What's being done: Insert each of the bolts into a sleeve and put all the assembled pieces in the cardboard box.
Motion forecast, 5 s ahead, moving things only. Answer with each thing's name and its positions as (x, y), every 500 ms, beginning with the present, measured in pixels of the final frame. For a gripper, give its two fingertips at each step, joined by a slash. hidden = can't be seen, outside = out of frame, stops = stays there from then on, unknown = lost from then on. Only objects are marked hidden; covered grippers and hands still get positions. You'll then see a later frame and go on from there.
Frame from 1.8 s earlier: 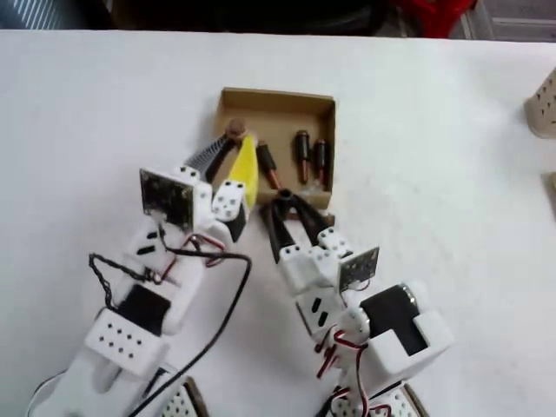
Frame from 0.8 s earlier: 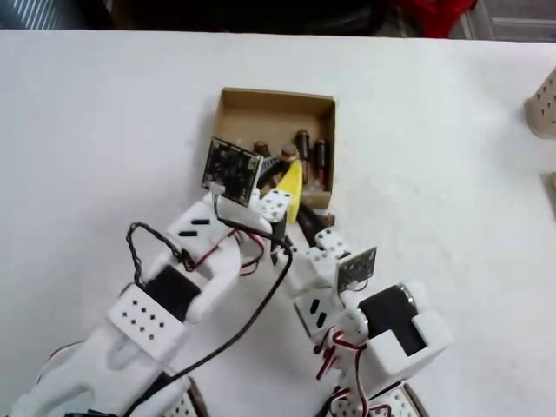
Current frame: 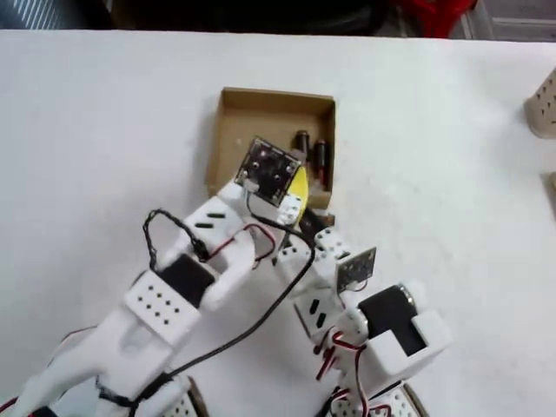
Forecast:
rusty bolt: (294, 167) (291, 175) (284, 184) (281, 191) (284, 196) (285, 204) (285, 204) (286, 204) (288, 204) (292, 203) (295, 203)
left gripper: (290, 162)/(304, 168) (286, 168)/(301, 173) (278, 178)/(292, 183) (272, 184)/(288, 189) (265, 184)/(292, 192) (254, 191)/(301, 195) (254, 172)/(306, 185) (184, 145)/(222, 150) (154, 166)/(185, 169) (137, 201)/(166, 204) (121, 235)/(147, 238)
right gripper: (275, 204)/(294, 199) (275, 204)/(294, 199) (275, 205)/(293, 200) (275, 205)/(292, 201) (276, 204)/(295, 200) (275, 203)/(295, 199) (275, 203)/(295, 199) (275, 203)/(295, 198) (278, 202)/(297, 197) (282, 200)/(301, 195) (286, 198)/(304, 193)

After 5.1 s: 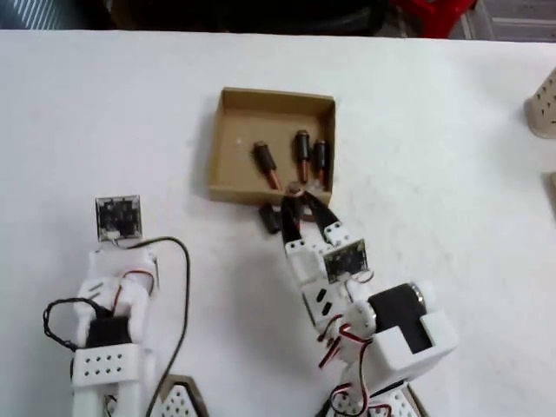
rusty bolt: (295, 202) (293, 188) (291, 174) (288, 160) (289, 157) hidden (288, 155) stops
black sleeve: (295, 202) hidden hidden hidden hidden hidden (288, 146) stops
left gripper: (117, 242)/(143, 245) (120, 244)/(146, 248) (123, 247)/(149, 252) (126, 250)/(152, 255) stops
right gripper: (287, 198)/(305, 193) (285, 182)/(303, 177) (283, 167)/(300, 162) (281, 151)/(298, 146) (280, 152)/(300, 146) (276, 172)/(298, 165) (267, 205)/(287, 195) (263, 215)/(283, 203) (261, 215)/(281, 201) (262, 220)/(280, 205) (263, 225)/(279, 210)

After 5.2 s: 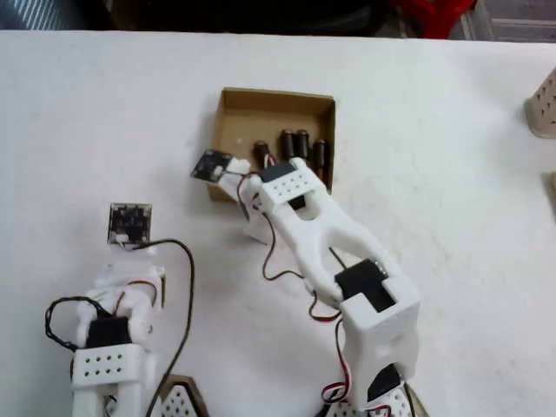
left gripper: (126, 250)/(152, 255) (126, 250)/(152, 255) (126, 250)/(152, 255) (126, 250)/(152, 255) (129, 242)/(155, 247) (200, 200)/(227, 211) (283, 205)/(301, 223) (294, 209)/(311, 230) (297, 209)/(306, 234) (299, 208)/(302, 237) (300, 207)/(299, 239)
right gripper: (263, 226)/(277, 212) (266, 222)/(279, 209) (284, 203)/(300, 193) (363, 228)/(381, 224) (416, 265)/(434, 267) (427, 271)/(445, 274) stops

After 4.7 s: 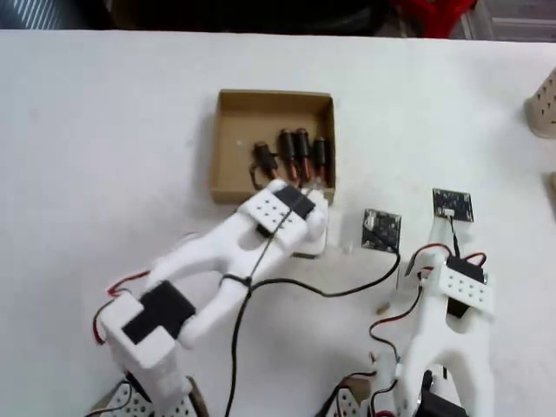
left gripper: (301, 208)/(300, 239) (300, 206)/(299, 239) (301, 206)/(300, 238) (303, 207)/(301, 238) (304, 208)/(302, 237) (306, 208)/(304, 244) (307, 208)/(305, 251) (309, 209)/(309, 243) (312, 210)/(313, 231) (318, 210)/(322, 225) (309, 202)/(318, 215)

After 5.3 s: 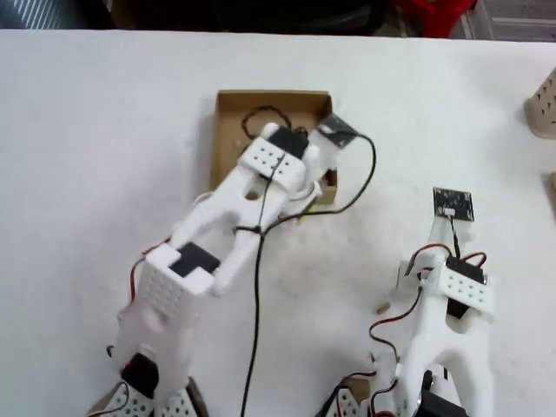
black sleeve: hidden hidden hidden hidden hidden hidden hidden (289, 215) (271, 211) (252, 207) (252, 213)
left gripper: (284, 197)/(294, 210) (275, 220)/(285, 233) (270, 226)/(280, 240) (271, 223)/(280, 237) (264, 221)/(274, 235) (221, 218)/(232, 228) (161, 214)/(175, 218) (156, 205)/(172, 206) (155, 202)/(171, 202) (153, 199)/(169, 198) (154, 198)/(170, 197)
right gripper: (426, 272)/(443, 275) (426, 272)/(443, 275) (426, 272)/(443, 275) (426, 272)/(443, 275) (424, 271)/(441, 274) (410, 268)/(427, 269) (354, 241)/(372, 239) (279, 221)/(299, 215) (261, 215)/(280, 208) (243, 209)/(261, 202) (243, 214)/(261, 207)

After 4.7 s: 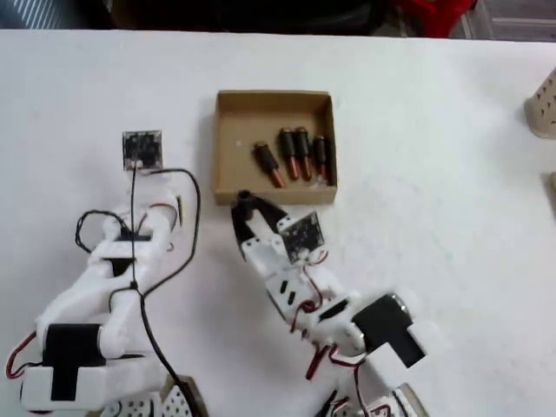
rusty bolt: hidden hidden (172, 158) (183, 157) (216, 170) (246, 187) (242, 184) (251, 185) (253, 186) stops
black sleeve: (245, 205) (257, 218) (263, 224) (263, 225) (262, 226) (262, 226) (258, 229) hidden hidden hidden (261, 228)
left gripper: (153, 198)/(169, 196) (155, 198)/(170, 198) (161, 174)/(177, 172) (175, 153)/(192, 151) (209, 166)/(228, 166) (240, 183)/(258, 185) (235, 179)/(253, 181) (243, 180)/(260, 183) (246, 179)/(262, 183) (246, 175)/(262, 178) (246, 173)/(263, 176)
right gripper: (235, 207)/(254, 199) (248, 219)/(267, 212) (253, 225)/(272, 218) (253, 226)/(273, 219) (252, 227)/(272, 220) stops

